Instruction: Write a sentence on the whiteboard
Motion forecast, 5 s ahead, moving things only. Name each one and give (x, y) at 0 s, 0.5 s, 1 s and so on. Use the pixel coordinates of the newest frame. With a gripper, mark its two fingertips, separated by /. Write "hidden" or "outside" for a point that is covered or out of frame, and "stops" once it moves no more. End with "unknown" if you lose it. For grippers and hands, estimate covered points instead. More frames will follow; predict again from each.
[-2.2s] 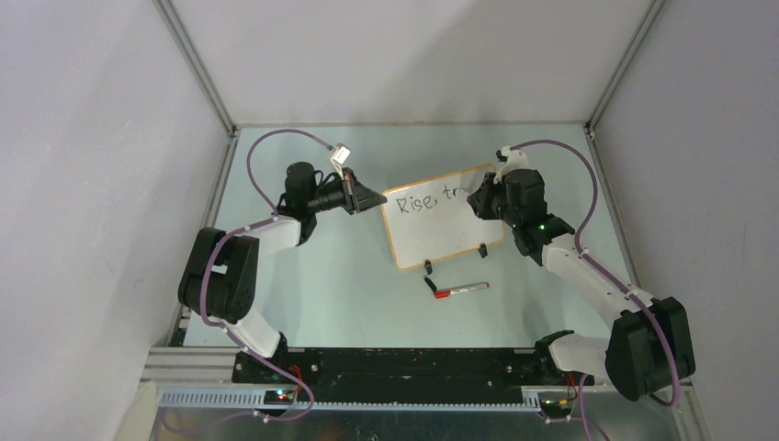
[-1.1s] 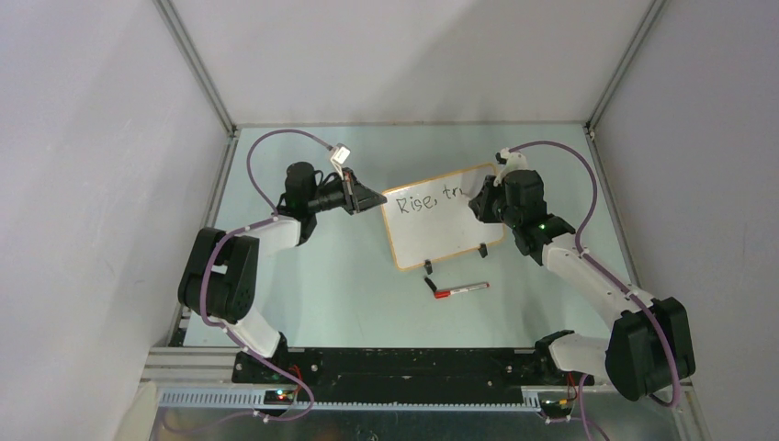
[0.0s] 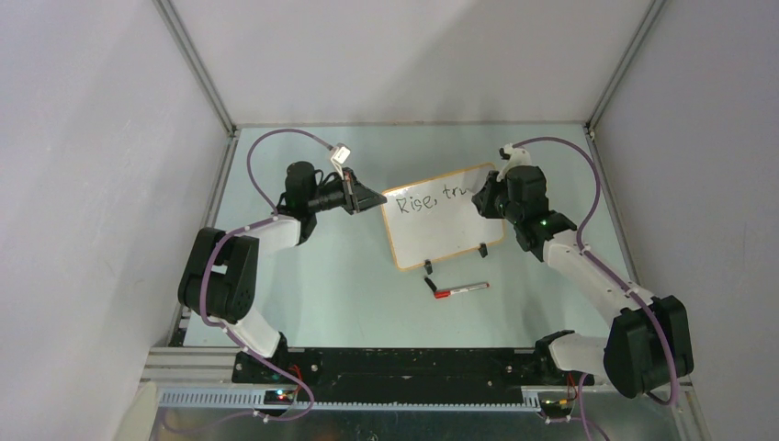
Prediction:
black-ink marker: (483, 196) (483, 194) (483, 193) (483, 192) (482, 195) (482, 198) (481, 202) (479, 204) (477, 206) (462, 215) (444, 224)
robot's right gripper: (476, 197)/(478, 197) (475, 194)/(477, 195) (474, 194)/(477, 194) (474, 194)/(477, 194) (475, 196)/(477, 196) (475, 203)/(478, 203) (473, 206)/(476, 206) (471, 207)/(473, 207) (469, 207)/(471, 207) (456, 214)/(458, 214) (432, 224)/(435, 223)

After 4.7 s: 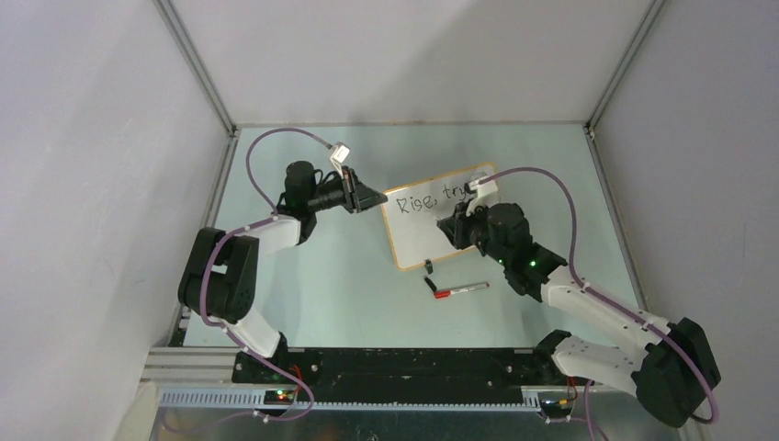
black-ink marker: (448, 223) (440, 224) (439, 225) (436, 225) (431, 217) (430, 220) (430, 223) (432, 229) stops
robot's right gripper: (440, 221)/(442, 220) (432, 224)/(434, 223) (431, 224)/(434, 223) (429, 225)/(432, 224) (423, 217)/(426, 216) (421, 222)/(424, 221) (421, 223)/(424, 222) (424, 231)/(426, 229) (425, 234)/(428, 233) stops

